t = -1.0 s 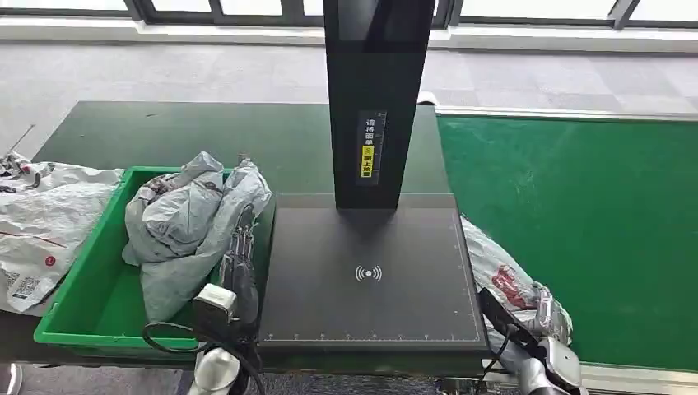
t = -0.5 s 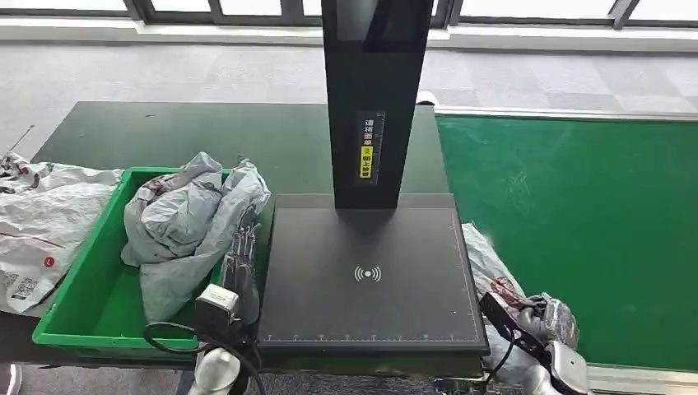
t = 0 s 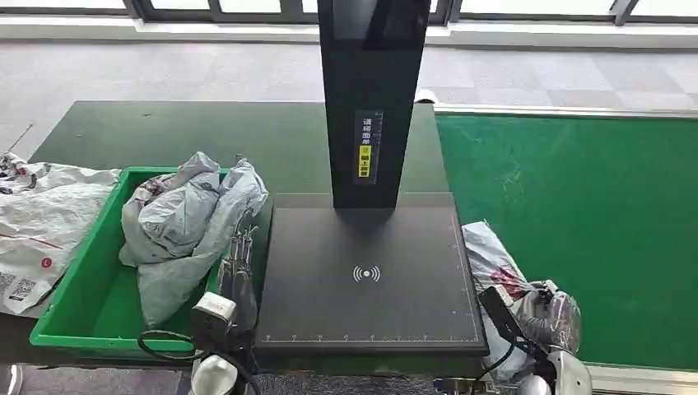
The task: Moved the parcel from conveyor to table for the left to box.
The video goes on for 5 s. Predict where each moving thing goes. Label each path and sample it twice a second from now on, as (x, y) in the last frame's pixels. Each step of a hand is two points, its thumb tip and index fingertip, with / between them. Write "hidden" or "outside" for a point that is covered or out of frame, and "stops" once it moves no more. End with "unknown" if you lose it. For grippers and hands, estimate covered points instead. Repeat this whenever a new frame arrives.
grey plastic parcel with red print: (497, 297) (452, 273) (406, 249) (381, 262) (370, 278) (369, 283) (369, 285) (369, 285) (369, 285) (373, 286) (382, 287)
left robot hand: (242, 241)/(248, 211) (241, 241)/(246, 211) (240, 240)/(245, 211) (239, 237)/(244, 207) (237, 237)/(242, 206) (235, 241)/(235, 208) (230, 250)/(224, 205) (320, 299)/(308, 226) (372, 322)/(368, 247) (385, 323)/(394, 262) (395, 325)/(409, 273)
right robot hand: (510, 295)/(527, 286) (495, 281)/(507, 269) (480, 268)/(487, 251) (444, 269)/(448, 254) (427, 271)/(432, 253) (417, 280)/(444, 239) (417, 286)/(461, 229) (433, 307)/(484, 235) (436, 321)/(484, 236) (427, 323)/(468, 231) (421, 319)/(459, 227)

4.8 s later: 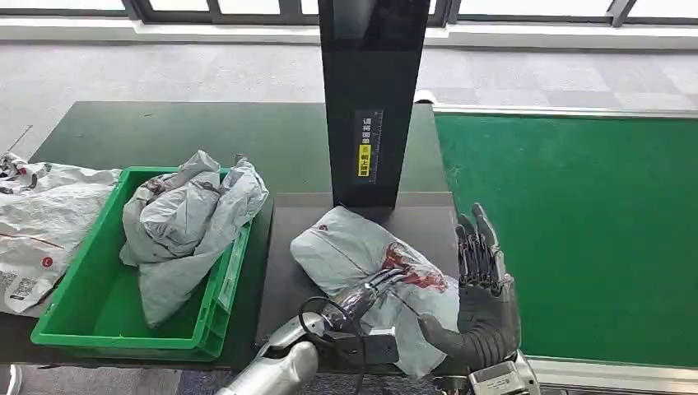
grey plastic parcel with red print: (381, 287) (384, 288) (381, 285) (368, 285) (350, 267) (304, 245) (190, 217) (74, 206) (163, 181) (176, 201) (181, 207)
left robot hand: (394, 324)/(407, 272) (397, 325)/(412, 276) (389, 312)/(396, 285) (388, 308)/(387, 284) (372, 283)/(369, 261) (311, 267)/(297, 241) (188, 233)/(161, 237) (103, 246)/(58, 230) (167, 182)/(128, 172) (192, 188)/(151, 173) (195, 202)/(134, 164)
right robot hand: (422, 319)/(460, 227) (420, 319)/(457, 227) (421, 320)/(458, 229) (424, 324)/(461, 235) (434, 322)/(471, 235) (443, 325)/(481, 239) (445, 326)/(483, 238) (442, 325)/(479, 236) (445, 330)/(482, 241) stops

